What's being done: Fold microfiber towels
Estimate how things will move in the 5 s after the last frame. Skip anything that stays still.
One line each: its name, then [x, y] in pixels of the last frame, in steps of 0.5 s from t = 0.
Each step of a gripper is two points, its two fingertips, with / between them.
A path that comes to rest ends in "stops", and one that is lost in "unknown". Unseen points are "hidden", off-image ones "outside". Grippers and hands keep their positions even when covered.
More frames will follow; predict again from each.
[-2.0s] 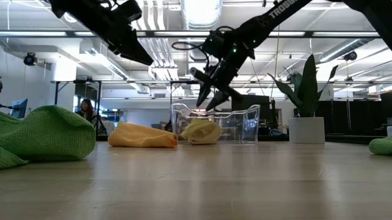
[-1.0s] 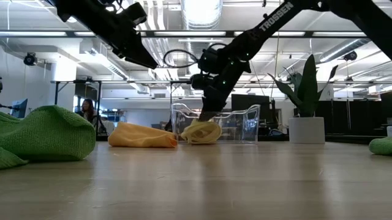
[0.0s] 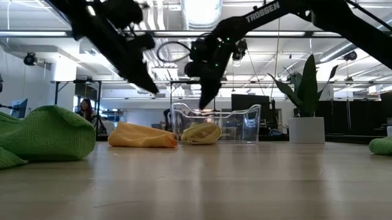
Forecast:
rolled yellow towel: [202, 133] [202, 133] [205, 134] [201, 133] [200, 133] [198, 133] [195, 133] stops
robot's left gripper: [156, 94]/[158, 94] [168, 112]/[172, 111] [177, 113]/[181, 112] [169, 113]/[173, 112] [158, 95]/[161, 93] [154, 96]/[157, 93] [154, 96]/[157, 93] [154, 96]/[157, 93] [149, 91]/[151, 89] [73, 64]/[59, 44] [62, 75]/[35, 57]
robot's right gripper: [199, 108]/[200, 111] [225, 127]/[222, 128] [218, 135]/[216, 135] [215, 129]/[215, 129] [223, 104]/[220, 109] [227, 119]/[225, 121] [218, 121]/[218, 122] [212, 118]/[212, 118] [220, 98]/[221, 101] [240, 47]/[240, 57] [272, 30]/[272, 38]

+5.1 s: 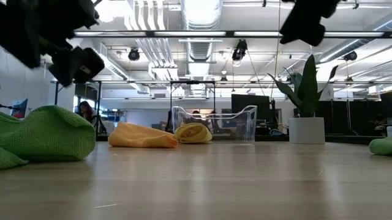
green microfiber towel: [42, 137] [42, 137] [44, 132] [60, 119] [139, 96] [221, 75] [213, 63] [203, 51] [201, 43] [192, 37] [184, 34]
robot's left gripper: [68, 86]/[40, 71] [89, 119]/[61, 115] [91, 121]/[84, 122] [111, 76]/[111, 76] outside outside outside outside outside outside outside
robot's right gripper: [280, 35]/[280, 42] [298, 30]/[297, 39] [309, 23]/[307, 33] [310, 22]/[308, 32] outside/[286, 3] outside outside/[231, 2] outside [205, 6]/[215, 15] [207, 34]/[219, 40] [213, 53]/[214, 53]

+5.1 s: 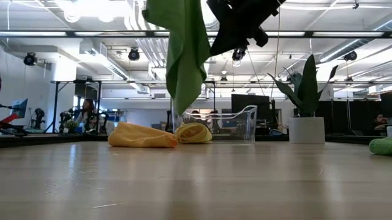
green microfiber towel: [183, 34] [176, 34] [189, 32] [188, 35] [209, 38] [233, 43] [235, 47] [197, 28] [201, 127] [208, 136] [209, 142]
robot's left gripper: outside outside outside outside outside outside outside outside [91, 65]/[91, 65] [122, 97]/[122, 97] [130, 99]/[130, 99]
robot's right gripper: [211, 53]/[212, 53] [204, 47]/[208, 49] [201, 48]/[210, 52] [218, 44]/[218, 44] outside outside outside outside [319, 69]/[319, 69] [292, 101]/[292, 101] [291, 121]/[291, 121]

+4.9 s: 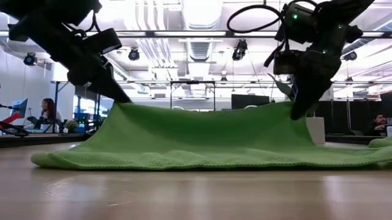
green microfiber towel: [209, 142] [209, 142] [211, 138] [219, 135] [222, 135] [224, 138] [226, 143] [228, 150] [228, 152] [229, 153] [231, 154]
robot's left gripper: [129, 100]/[129, 100] [132, 98]/[132, 98] [136, 87]/[136, 87] [129, 83]/[129, 83] [116, 76]/[116, 76] [96, 102]/[96, 102] [88, 121]/[88, 121] [87, 115]/[78, 113] [108, 104]/[94, 98] [116, 154]/[107, 155] [114, 160]/[105, 163]
robot's right gripper: [293, 120]/[293, 120] [289, 122]/[289, 122] [297, 116]/[297, 116] [322, 113]/[322, 113] [337, 95]/[337, 95] [366, 104]/[366, 104] [373, 139]/[373, 139] outside outside outside outside

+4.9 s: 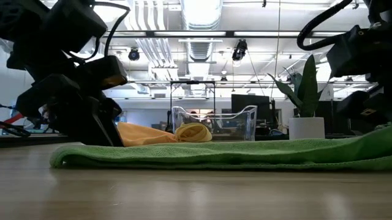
green microfiber towel: [233, 154] [222, 155] [205, 154] [204, 154] [202, 155] [197, 155] [190, 155] [186, 155] [186, 155] [175, 155] [147, 156]
robot's left gripper: [117, 159]/[107, 161] [91, 171]/[81, 174] [112, 121]/[103, 116] [106, 144]/[94, 143] [84, 169]/[66, 168] [93, 134]/[77, 127] [120, 101]/[100, 97] [102, 129]/[79, 130] [97, 145]/[74, 149] [93, 154]/[70, 154] [60, 150]/[38, 138]
robot's right gripper: outside outside [316, 84]/[307, 95] [312, 142]/[298, 147] [327, 157]/[306, 156] [325, 125]/[304, 128] [284, 92]/[289, 115] [256, 61]/[270, 103] [281, 105]/[323, 138] [292, 144]/[322, 158] [267, 149]/[280, 152]

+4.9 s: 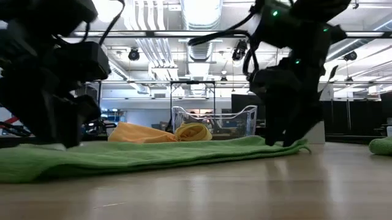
green microfiber towel: [146, 156] [153, 156] [153, 156] [157, 161] [175, 178] stops
robot's left gripper: [71, 150]/[50, 142] [92, 95]/[78, 64] [141, 116]/[131, 110] [96, 172]/[83, 171] [174, 131]/[163, 120] [190, 52]/[191, 42] [178, 70]/[179, 64] [169, 78]/[169, 72] [166, 78]/[166, 72] stops
robot's right gripper: [270, 149]/[286, 153] [261, 149]/[267, 149] [259, 106]/[267, 117] [273, 70]/[278, 87] [285, 77]/[287, 91] [271, 91]/[289, 121] [261, 116]/[284, 139] [238, 126]/[256, 143] [241, 123]/[259, 139] [251, 132]/[271, 146] [250, 138]/[270, 153]

